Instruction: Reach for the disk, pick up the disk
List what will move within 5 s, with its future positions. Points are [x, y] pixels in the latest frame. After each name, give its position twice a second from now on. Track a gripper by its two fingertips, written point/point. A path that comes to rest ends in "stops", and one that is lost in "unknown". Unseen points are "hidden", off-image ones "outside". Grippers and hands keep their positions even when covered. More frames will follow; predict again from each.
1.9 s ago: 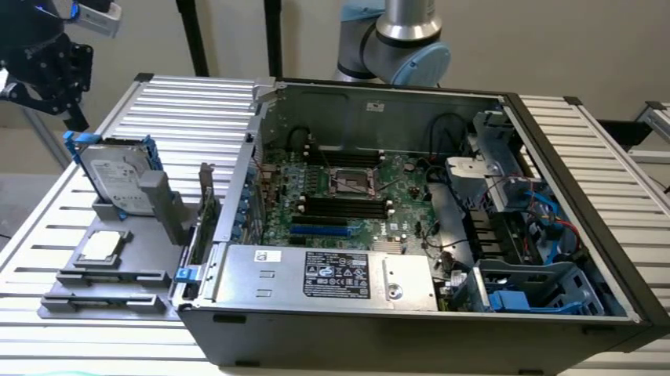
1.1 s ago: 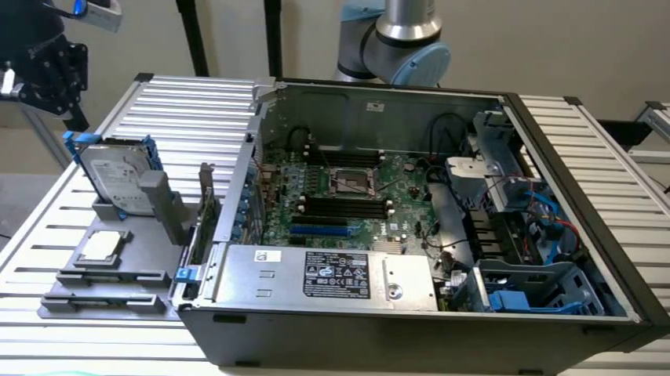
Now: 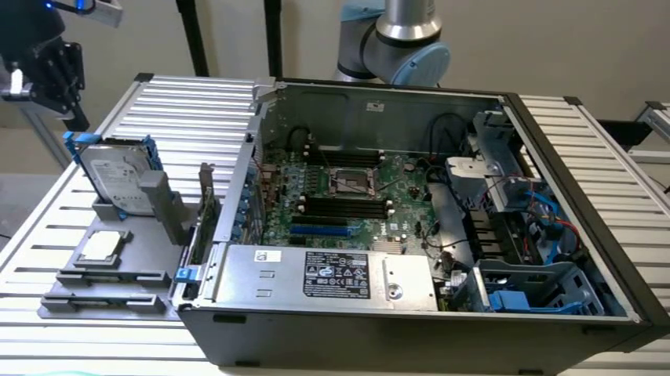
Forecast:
black two-finger gripper: [80, 132]/[83, 127] [80, 132]/[83, 127] [77, 134]/[84, 124] [72, 139]/[87, 118] [71, 141]/[88, 117] [70, 143]/[90, 116] [73, 146]/[93, 120] [76, 150]/[95, 124] [79, 155]/[97, 128] [82, 159]/[100, 133] [85, 163]/[103, 137]

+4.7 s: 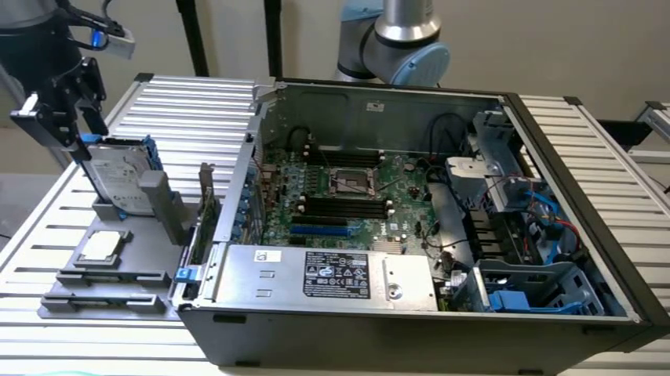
black two-finger gripper: [84, 161]/[102, 135] [86, 165]/[104, 139] [89, 168]/[106, 142] [91, 171]/[108, 146] [91, 171]/[108, 146] [91, 171]/[108, 146] [91, 171]/[108, 146] [92, 170]/[106, 149] [93, 169]/[105, 151] [94, 168]/[104, 153] [95, 167]/[103, 156]

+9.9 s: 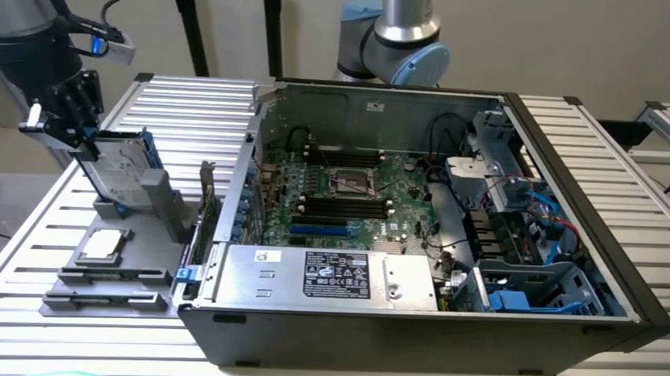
hard disk in blue caddy: [121, 170] [116, 159] [111, 147] [106, 135] [105, 123] [103, 111] [108, 98] [120, 86] [131, 74] [148, 61] [156, 54]
black two-finger gripper: [89, 161]/[96, 149] [81, 147]/[89, 136] [73, 134]/[82, 122] [65, 120]/[74, 109] [63, 107]/[72, 95] [61, 94]/[70, 82] [65, 79]/[75, 67] [79, 65]/[87, 53] [90, 53]/[98, 41] [108, 38]/[116, 26] [115, 33]/[124, 22]

